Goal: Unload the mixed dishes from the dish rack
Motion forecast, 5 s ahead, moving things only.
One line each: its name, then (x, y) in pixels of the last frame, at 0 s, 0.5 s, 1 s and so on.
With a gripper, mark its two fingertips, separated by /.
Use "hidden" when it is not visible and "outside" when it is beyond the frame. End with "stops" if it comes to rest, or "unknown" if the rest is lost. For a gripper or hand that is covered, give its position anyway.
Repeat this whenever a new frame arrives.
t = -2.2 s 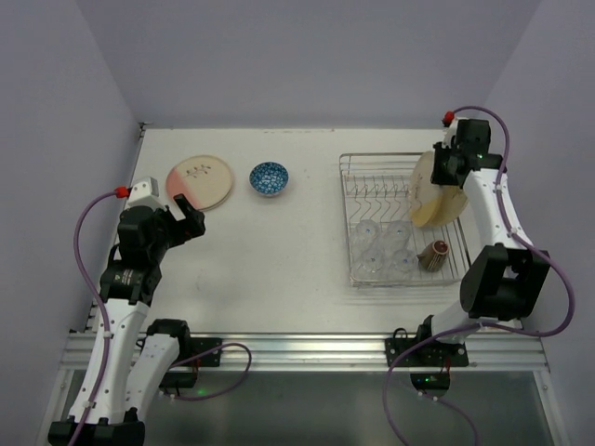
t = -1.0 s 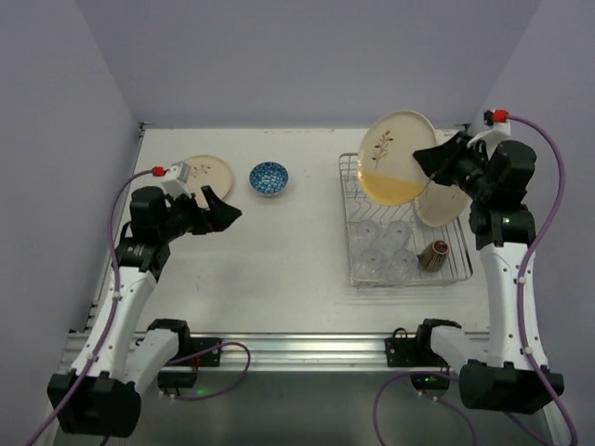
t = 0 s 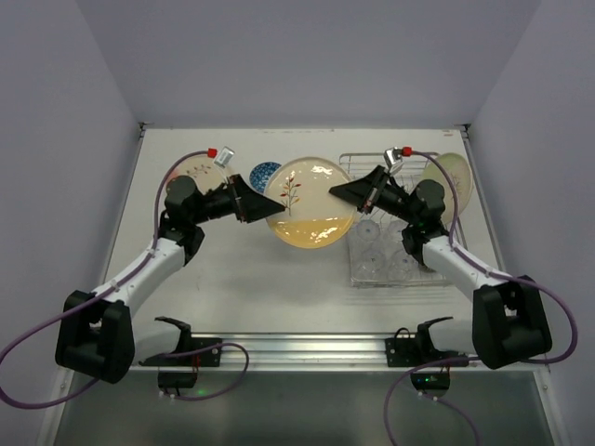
cream and yellow plate: (311, 203) (305, 207) (265, 190) (217, 180) (197, 179) stops
robot's left gripper: (279, 205)/(284, 207) (282, 209)/(283, 208) (251, 200)/(252, 198) (188, 189)/(188, 185) (187, 191)/(187, 188) (183, 191)/(185, 175) (178, 188)/(187, 163) (179, 196)/(194, 172) (177, 199)/(196, 177) (173, 200)/(195, 180) (167, 190)/(191, 170)
robot's right gripper: (331, 190)/(330, 191) (326, 193)/(326, 194) (329, 170)/(340, 180) (377, 209)/(397, 207) (381, 238)/(404, 231) (378, 242)/(401, 234) (376, 244)/(399, 236) (376, 248)/(398, 240) (377, 252)/(400, 244) (378, 254)/(401, 246) (380, 250)/(405, 243)

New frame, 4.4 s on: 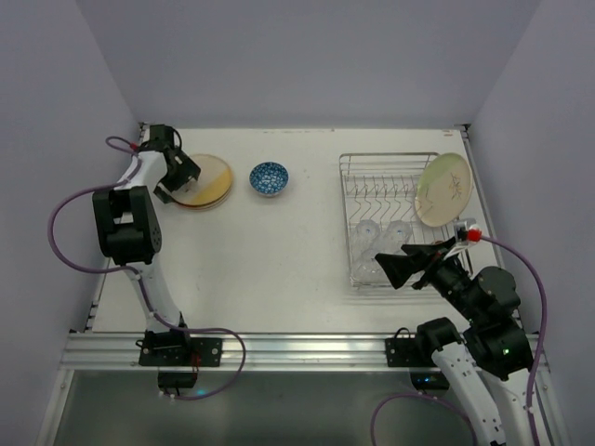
cream and green plate: (443, 190) (443, 190) (443, 190) (442, 189) (439, 189) (436, 189) (438, 187) (447, 179) (439, 176) (399, 175) (358, 184)
robot's left gripper: (174, 200)/(195, 180) (169, 193)/(192, 174) (169, 180)/(200, 164) (180, 228)/(213, 221) (191, 227)/(225, 224) (192, 227)/(225, 224) (192, 228)/(226, 225) (192, 228)/(225, 224) (191, 228)/(224, 224) (215, 222)/(244, 221) (281, 205)/(291, 205)
robot's right gripper: (378, 254)/(401, 246) (379, 253)/(403, 245) (402, 216)/(436, 223) (444, 173)/(479, 184) (442, 182)/(468, 189) (443, 180)/(451, 182) (444, 179)/(448, 179) (451, 172)/(455, 172) (456, 161)/(460, 163) (416, 164)/(419, 166) (373, 173)/(373, 174)

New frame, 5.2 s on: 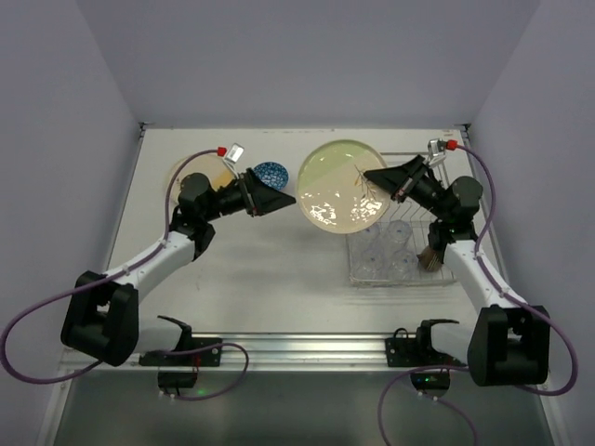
cream and green plate: (344, 187) (328, 200) (314, 193) (252, 163) (209, 169) (190, 173) (196, 176) stops
robot's left gripper: (288, 200)/(295, 199) (301, 195)/(302, 194) (299, 195)/(300, 195) (217, 157)/(218, 155) (171, 176)/(171, 173) (173, 179)/(174, 175) (180, 189)/(187, 166) (178, 198)/(192, 173) (178, 200)/(195, 177) (175, 203)/(194, 181) (171, 194)/(193, 172)
robot's right gripper: (366, 173)/(366, 174) (348, 183)/(347, 184) (344, 181)/(344, 184) (361, 164)/(376, 174) (382, 215)/(398, 211) (378, 230)/(396, 224) (380, 234)/(399, 229) (383, 237)/(403, 231) (379, 232)/(401, 230) (378, 227)/(400, 225) (379, 229)/(406, 231)

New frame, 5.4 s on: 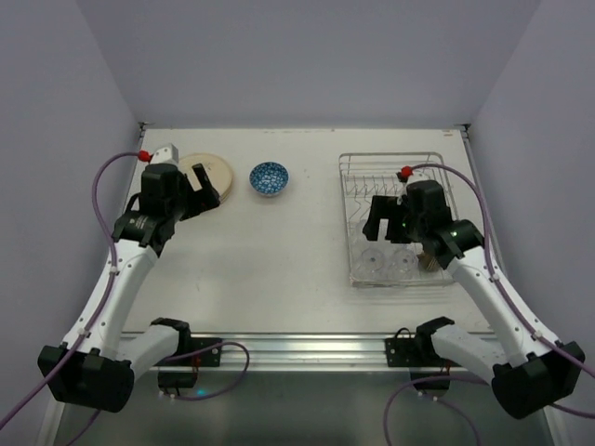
clear drinking glass: (365, 237) (365, 237) (366, 230) (367, 223) (367, 215) (341, 214) (325, 219) (314, 205) (287, 194) (288, 221) (284, 223)
robot's left gripper: (185, 206)/(216, 195) (178, 227)/(211, 219) (179, 227)/(212, 220) (180, 227)/(213, 220) (182, 226)/(214, 219) (271, 221)/(280, 231) (310, 226)/(307, 235) (313, 227)/(313, 227) (290, 202)/(290, 202) (296, 230)/(296, 230) (289, 226)/(301, 235)
robot's right gripper: (365, 230)/(396, 231) (354, 224)/(385, 223) (352, 234)/(378, 231) (354, 233)/(377, 231) (361, 206)/(386, 205) (341, 219)/(357, 210) (331, 230)/(338, 213) (333, 229)/(347, 209) (394, 213)/(426, 218) (399, 228)/(434, 233) (391, 234)/(426, 237)

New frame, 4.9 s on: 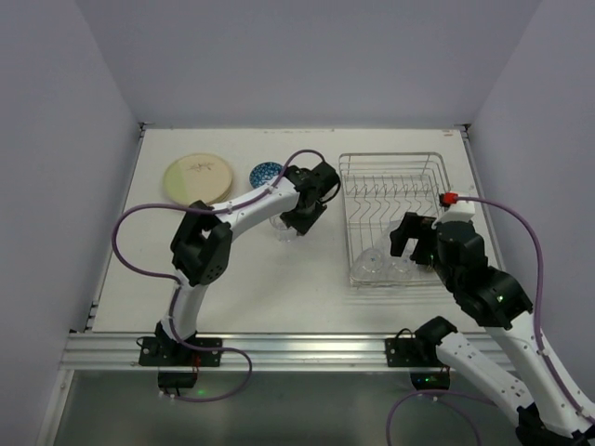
clear drinking glass: (368, 265) (368, 265) (368, 265) (368, 265) (369, 262) (368, 244) (350, 230) (336, 235) (328, 229) (262, 216) (240, 219)
robot's left gripper: (291, 228)/(299, 234) (275, 191)/(306, 205) (223, 221)/(259, 227) (217, 235)/(251, 242) (219, 237)/(253, 244) (237, 236)/(269, 244) (314, 238)/(316, 258) (324, 248)/(317, 261) (324, 236)/(324, 236) (273, 206)/(273, 206) (253, 221)/(253, 221)
robot's right gripper: (393, 233)/(428, 237) (373, 245)/(406, 244) (362, 248)/(393, 249) (359, 257)/(388, 259) (358, 260)/(382, 261) (364, 237)/(389, 238) (355, 231)/(369, 219) (345, 246)/(353, 225) (344, 239)/(359, 214) (358, 223)/(388, 218) (360, 228)/(391, 223)

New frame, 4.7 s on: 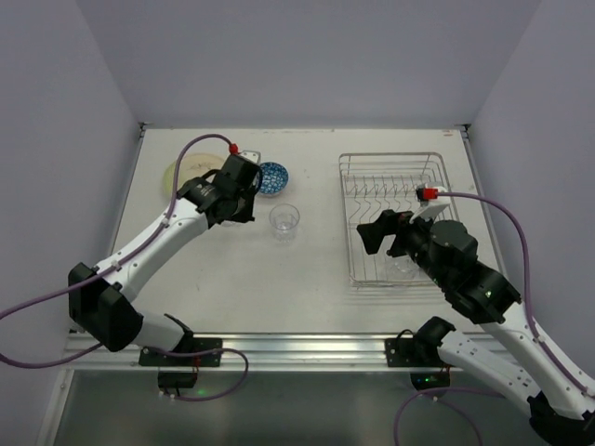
clear drinking glass: (231, 210) (244, 220) stops
clear drinking glass: (396, 238) (396, 238) (396, 238) (396, 238) (396, 238) (395, 238) (395, 237) (397, 232) (383, 222) (347, 225) (337, 237)
robot's left gripper: (246, 215)/(246, 215) (256, 226)/(256, 226) (259, 223)/(260, 223) (244, 202)/(268, 208) (196, 206)/(233, 210) (208, 222)/(242, 227) (212, 223)/(245, 229) (212, 223)/(245, 229) (233, 223)/(263, 232) (298, 233)/(303, 256) (320, 237)/(319, 254)
robot's right gripper: (359, 226)/(390, 222) (360, 230)/(392, 225) (362, 231)/(393, 226) (365, 231)/(399, 229) (382, 227)/(416, 228) (381, 230)/(412, 229) (385, 231)/(406, 230) (388, 222)/(411, 222) (385, 209)/(407, 210) (352, 223)/(361, 218) (347, 237)/(347, 229)

